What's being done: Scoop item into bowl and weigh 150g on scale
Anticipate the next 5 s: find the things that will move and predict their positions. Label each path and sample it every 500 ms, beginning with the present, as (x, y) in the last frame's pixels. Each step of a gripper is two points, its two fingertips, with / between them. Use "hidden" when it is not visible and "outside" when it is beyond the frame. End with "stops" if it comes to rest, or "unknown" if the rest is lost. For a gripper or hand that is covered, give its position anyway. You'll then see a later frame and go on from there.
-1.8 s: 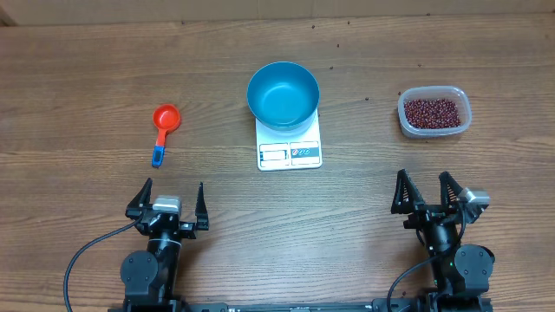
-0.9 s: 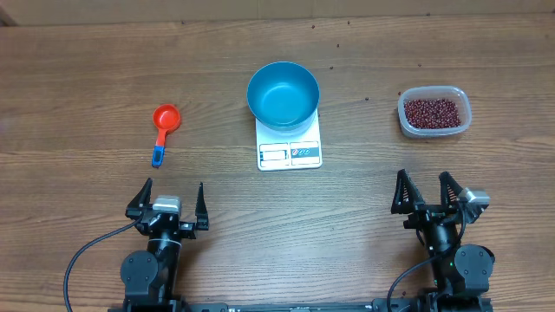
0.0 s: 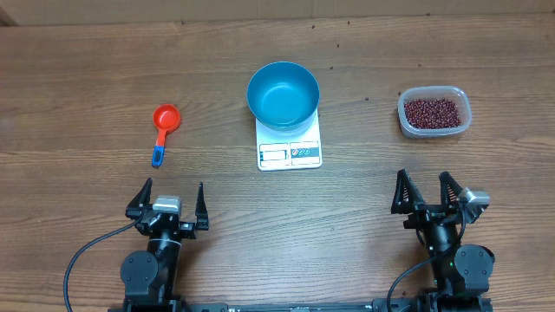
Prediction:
robot's left gripper: (153, 180)/(200, 185) (153, 180)/(200, 185) (153, 180)/(200, 185) (153, 180)/(200, 185) (153, 180)/(200, 185) (152, 180)/(199, 184) (148, 178)/(196, 181) (137, 166)/(189, 170) (129, 144)/(183, 149) (130, 118)/(184, 123) (163, 119)/(196, 117)

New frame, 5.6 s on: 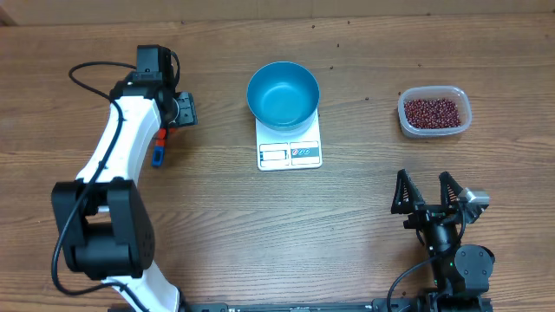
red measuring scoop with blue handle: (164, 129) (164, 129) (164, 129) (164, 129) (164, 128) (164, 127) (164, 126) (165, 126) (168, 127) (174, 102) (200, 80)
robot's left gripper: (163, 118)/(188, 114) (172, 113)/(190, 112) (162, 104)/(181, 104) (152, 100)/(175, 100) (159, 113)/(178, 113) (156, 109)/(175, 110) (140, 101)/(161, 100) (152, 110)/(169, 110) (163, 116)/(164, 116) (164, 103)/(165, 103) (186, 63)/(187, 63)

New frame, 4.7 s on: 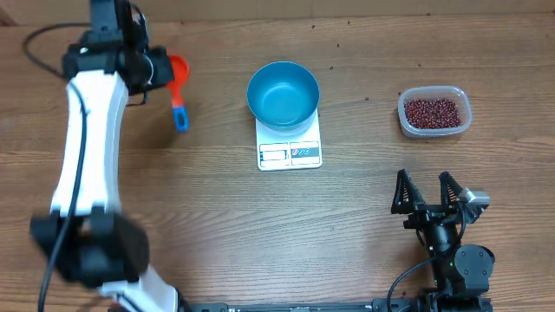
red measuring scoop with blue handle: (176, 85) (217, 76) (233, 95) (237, 112) (241, 107) (253, 107) (266, 110) (281, 122) (290, 133) stops
robot's left gripper: (163, 69)/(164, 69) (202, 72)/(202, 71) (220, 91)/(220, 91) (217, 108)/(218, 108) (221, 107)/(221, 107) (232, 111)/(232, 110) (246, 117)/(246, 117) (267, 134)/(267, 134) (269, 144)/(269, 144) (269, 144)/(269, 144) (262, 159)/(276, 129)
robot's right gripper: (402, 171)/(440, 173) (379, 183)/(414, 172) (363, 208)/(386, 185) (362, 222)/(376, 190) (352, 170)/(361, 157) (329, 147)/(337, 146) (315, 140)/(323, 144) (303, 142)/(310, 145) stops

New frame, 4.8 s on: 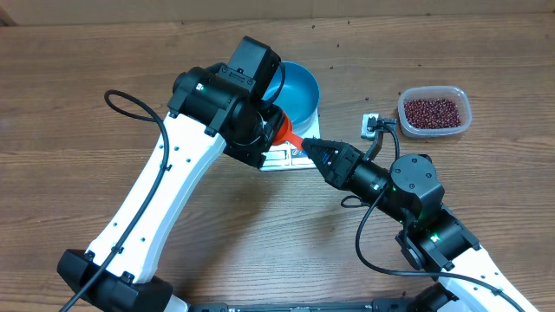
red measuring scoop with blue handle: (289, 135) (292, 139) (296, 144) (317, 145) (335, 138) (336, 124) (358, 110) (375, 122) (395, 124) stops
robot's left gripper: (263, 157)/(275, 131) (264, 153)/(281, 121) (263, 140)/(291, 112) (261, 121)/(303, 109) (261, 102)/(309, 103) (231, 84)/(278, 77) (236, 87)/(278, 82) (259, 102)/(260, 102) (294, 146)/(294, 146) (297, 154)/(297, 154) (293, 153)/(293, 153)
robot's right gripper: (306, 143)/(306, 143) (308, 146)/(308, 146) (312, 150)/(312, 150) (331, 151)/(331, 151) (347, 143)/(347, 143) (343, 127)/(343, 127) (366, 113)/(366, 113) (382, 123)/(382, 123) (404, 123)/(404, 123) stops

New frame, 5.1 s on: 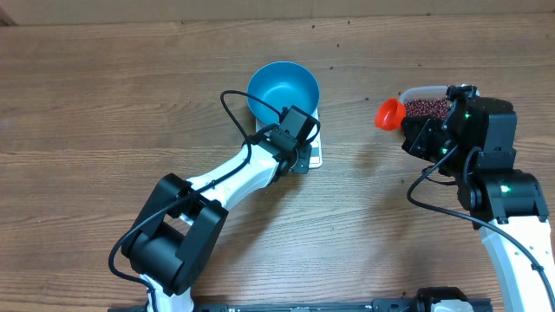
red measuring scoop with blue handle: (400, 124) (400, 124) (400, 124) (400, 124) (400, 124) (400, 124) (400, 125) (400, 125) (415, 120) (475, 102) (472, 110)
robot's left gripper: (293, 154)/(293, 154) (295, 150)/(295, 150) (295, 150)/(295, 150) (295, 151)/(295, 151) (293, 156)/(293, 157) (262, 125)/(262, 125) (244, 116)/(260, 125) (232, 113)/(269, 135) (233, 108)/(270, 133) stops
robot's right gripper: (406, 123)/(406, 123) (406, 123)/(406, 123) (406, 123)/(406, 123) (406, 124)/(406, 124) (406, 123)/(406, 123) (406, 123)/(406, 123) (406, 124)/(406, 124) (406, 124)/(406, 124) (421, 120)/(421, 120) (493, 104)/(493, 104) (478, 107)/(478, 107)

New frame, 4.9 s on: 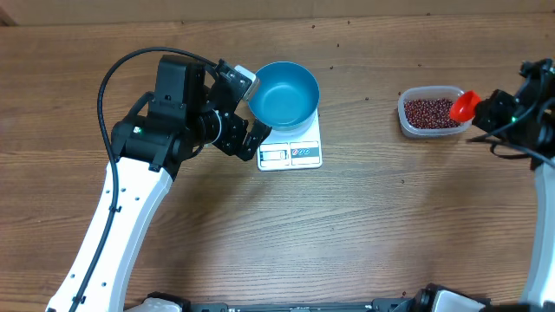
red measuring scoop with blue handle: (473, 110) (465, 112) (457, 114) (440, 116) (452, 114) (456, 104) (398, 89) (332, 80) (304, 80) (301, 88) (301, 94)
robot's right gripper: (480, 108)/(480, 108) (474, 106)/(474, 106) (459, 111)/(459, 111) (436, 117)/(436, 117) (463, 115)/(463, 115) (475, 107)/(475, 107) (419, 92)/(419, 92) (344, 76)/(344, 76) (309, 81)/(309, 81) (303, 81)/(303, 81) (303, 82)/(303, 82)

